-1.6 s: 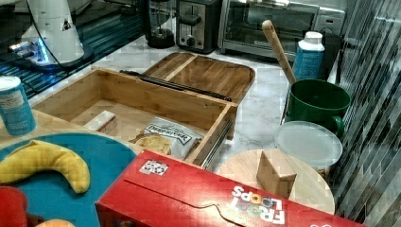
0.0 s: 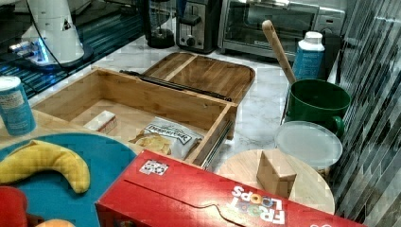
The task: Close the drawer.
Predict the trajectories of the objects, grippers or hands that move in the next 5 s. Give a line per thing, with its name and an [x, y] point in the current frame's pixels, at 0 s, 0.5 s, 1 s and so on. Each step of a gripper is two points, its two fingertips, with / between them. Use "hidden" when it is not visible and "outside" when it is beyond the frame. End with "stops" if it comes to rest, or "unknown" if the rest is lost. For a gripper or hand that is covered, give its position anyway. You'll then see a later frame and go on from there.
wooden drawer with black handle: [137, 118] [137, 118] [137, 118] [137, 118] [137, 118] [135, 120] [125, 129] [114, 139] [102, 151] [90, 163] [83, 171]
Deep River chip bag: [165, 140] [165, 140] [165, 140] [165, 140] [165, 140] [163, 142] [157, 148] hidden hidden hidden hidden
small white and red box: [100, 124] [100, 124] [100, 124] [100, 124] [100, 124] [98, 126] [91, 131] hidden hidden hidden hidden
robot gripper: [180, 17]/[182, 16] [193, 35]/[195, 34] [193, 52]/[195, 50] [192, 68]/[195, 67] [177, 77]/[180, 76] [160, 84]/[164, 84] [154, 93]/[158, 94] [153, 106]/[157, 107] [146, 120]/[150, 121] [137, 134]/[141, 135] [132, 142]/[136, 144]

